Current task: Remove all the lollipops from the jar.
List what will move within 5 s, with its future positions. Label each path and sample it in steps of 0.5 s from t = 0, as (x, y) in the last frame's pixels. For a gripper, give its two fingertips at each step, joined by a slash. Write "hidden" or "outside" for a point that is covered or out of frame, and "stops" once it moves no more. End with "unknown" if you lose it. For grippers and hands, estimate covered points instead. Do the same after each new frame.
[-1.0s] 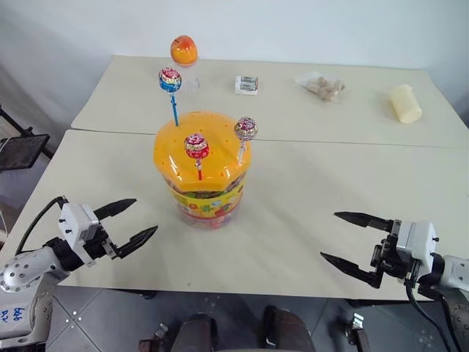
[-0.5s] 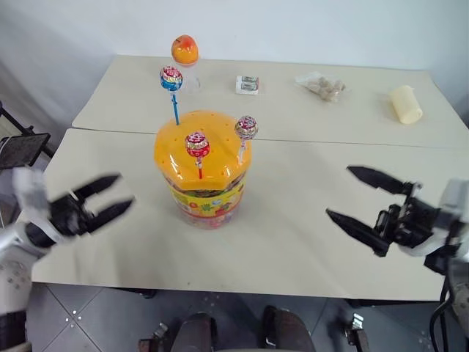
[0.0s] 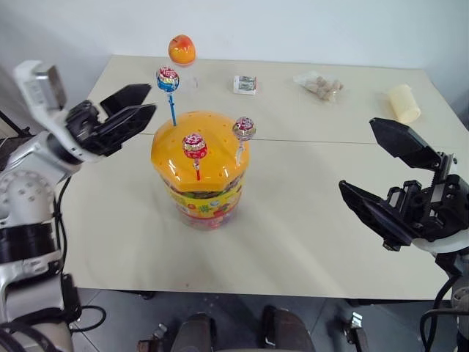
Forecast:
blue lollipop: (169, 93) (163, 92) (114, 18) (99, 139) (99, 215) (97, 221) (96, 223) (95, 224) (95, 224) (89, 229) (89, 230)
purple and white lollipop: (242, 138) (240, 138) (234, 138) (240, 137) (236, 138) (231, 138) (230, 139) (255, 120) (324, 72) (366, 208) (342, 213)
red lollipop: (195, 155) (192, 155) (186, 156) (191, 155) (187, 156) (182, 157) (181, 157) (177, 158) (176, 158) (168, 159) (166, 160)
left gripper: (152, 86)/(157, 106) (174, 104)/(174, 113) (119, 21)/(122, 24) (103, 144)/(105, 146) (99, 211)/(101, 218) (104, 161)/(101, 189) (105, 154)/(109, 189) (108, 158)/(110, 198) (116, 161)/(113, 205) (138, 200)/(133, 247) (99, 171)/(102, 210)
right gripper: (369, 120)/(339, 182) (363, 128)/(326, 186) (340, 122)/(309, 189) (304, 177)/(300, 240) (277, 193)/(283, 249) (248, 139)/(244, 186) (226, 140)/(222, 172) (240, 135)/(238, 148) (302, 96)/(300, 100) (370, 214)/(367, 219) (323, 146)/(317, 176)

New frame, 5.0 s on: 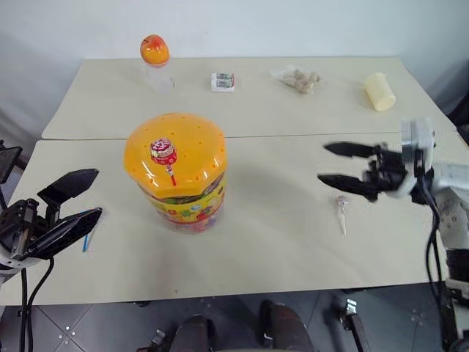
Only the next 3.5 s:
purple and white lollipop: (342, 213) (350, 215) (346, 214) (346, 215) (347, 216) (345, 213) (348, 215) (350, 218)
red lollipop: (166, 160) (176, 159) (190, 134) (213, 103) (262, 70) (382, 207) (390, 215) (392, 221)
left gripper: (99, 171)/(102, 210) (86, 166)/(86, 199) (88, 166)/(85, 202) (90, 161)/(85, 200) (106, 163)/(113, 216) (149, 193)/(142, 239) (145, 179)/(139, 223) (107, 177)/(123, 198)
right gripper: (323, 146)/(317, 176) (191, 146)/(180, 200) (192, 133)/(198, 172) (206, 110)/(208, 131) (250, 84)/(248, 89) (383, 208)/(381, 212) (405, 207)/(389, 224) (314, 155)/(306, 194)

